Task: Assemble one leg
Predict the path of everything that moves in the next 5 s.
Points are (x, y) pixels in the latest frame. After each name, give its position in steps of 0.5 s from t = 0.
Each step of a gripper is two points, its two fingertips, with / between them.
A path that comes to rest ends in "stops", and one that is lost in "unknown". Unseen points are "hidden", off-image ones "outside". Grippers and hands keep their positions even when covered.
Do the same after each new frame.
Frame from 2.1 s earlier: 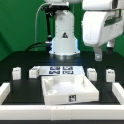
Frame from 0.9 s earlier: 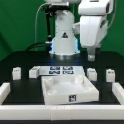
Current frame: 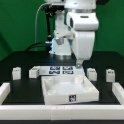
white square tabletop: (69, 89) (69, 89) (69, 89) (69, 89) (69, 89) (68, 89) (69, 89) (74, 90) (88, 94) (94, 96) (93, 95)
gripper: (78, 67)/(74, 59) (68, 71)/(64, 62) (66, 75)/(62, 66) (67, 82)/(63, 72) (66, 81)/(63, 73) (65, 78)/(64, 77) (65, 78)/(64, 77) (71, 79)/(71, 78) (84, 82)/(83, 81) (91, 85)/(90, 83) (92, 86)/(91, 81)

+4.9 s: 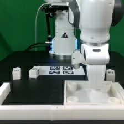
gripper: (92, 86)/(91, 82) (92, 88)/(90, 78) (92, 83)/(90, 73) (92, 77)/(91, 68) (87, 75)/(97, 68) (95, 71)/(112, 69) (104, 69)/(121, 69) (99, 68)/(116, 68) (100, 68)/(117, 68) (105, 72)/(122, 72) (102, 75)/(118, 75)

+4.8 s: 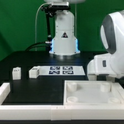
white table leg: (110, 75) (109, 75) (110, 75) (110, 56) (107, 52) (105, 53) (105, 55) (111, 61) (115, 64) (117, 67) (118, 70)
gripper: (103, 75)/(119, 74) (105, 76)/(115, 75) (107, 75)/(114, 75) (106, 53)/(114, 53) (109, 54)/(117, 54) (104, 49)/(112, 48) (99, 51)/(108, 50) (107, 59)/(117, 57) (108, 60)/(118, 59) (113, 62)/(123, 61) (112, 65)/(123, 64)

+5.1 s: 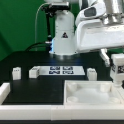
white table leg: (118, 70) (114, 76) (114, 83) (115, 86) (115, 87) stops
gripper: (112, 66)/(123, 64) (108, 72)/(118, 71) (108, 79)/(118, 78) (109, 82)/(119, 81) (108, 84)/(118, 82) (103, 85)/outside (104, 74)/outside (105, 74)/outside (107, 78)/outside (107, 82)/outside (111, 81)/(123, 79)

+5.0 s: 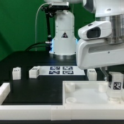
white table leg: (115, 87) (116, 87) (117, 88) (119, 88) (119, 88) (119, 88) (119, 88) (118, 88) (116, 88) stops
gripper: (111, 81)/(123, 79) (111, 81)/(123, 81) (117, 79)/outside (114, 79)/outside (110, 82)/outside (112, 85)/outside (114, 84)/outside (114, 84)/outside (110, 84)/(122, 85) (113, 83)/(122, 86) (107, 83)/outside

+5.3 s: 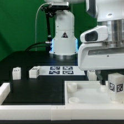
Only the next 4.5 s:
gripper: (106, 84)/outside (105, 86)/outside (110, 85)/(123, 83) (111, 85)/(122, 84) (112, 84)/(121, 86) (115, 83)/(121, 86) (108, 83)/outside (107, 85)/outside (109, 85)/outside (113, 84)/outside

